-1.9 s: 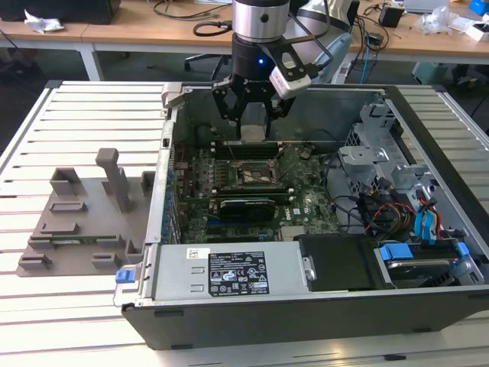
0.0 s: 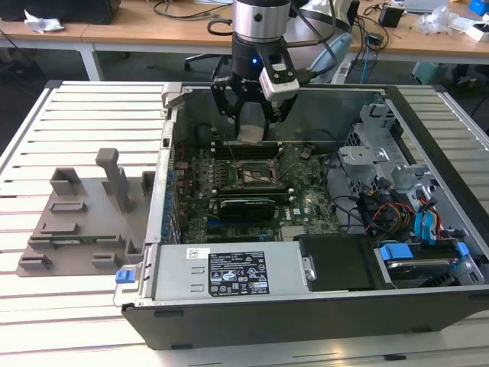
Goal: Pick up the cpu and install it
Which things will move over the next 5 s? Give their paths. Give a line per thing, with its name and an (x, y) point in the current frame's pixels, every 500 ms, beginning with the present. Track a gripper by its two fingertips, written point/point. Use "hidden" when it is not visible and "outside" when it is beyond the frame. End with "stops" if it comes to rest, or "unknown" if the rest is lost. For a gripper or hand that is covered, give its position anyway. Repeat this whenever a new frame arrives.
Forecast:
gripper: (263, 138)/(239, 135) (263, 139)/(239, 135) (262, 140)/(239, 134) (261, 140)/(238, 133) (260, 141)/(238, 133) (259, 141)/(238, 132) (258, 142)/(238, 132) (257, 142)/(239, 131) stops

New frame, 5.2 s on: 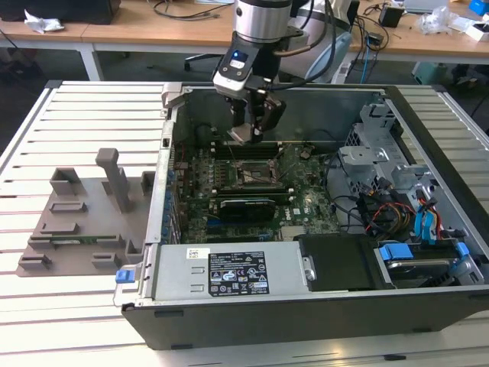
gripper: (254, 143)/(239, 129) (252, 143)/(240, 129) (251, 143)/(240, 128) (250, 143)/(241, 128) (249, 143)/(241, 128) (248, 143)/(242, 127) (247, 142)/(242, 127) stops

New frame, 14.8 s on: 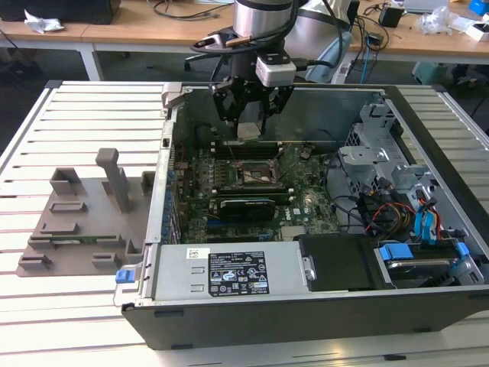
gripper: (236, 136)/(258, 132) (236, 137)/(258, 132) (237, 138)/(257, 131) (239, 140)/(256, 130) (240, 141)/(255, 130) (242, 142)/(254, 129) (244, 143)/(253, 129) (245, 143)/(252, 129) (248, 143)/(251, 128) stops

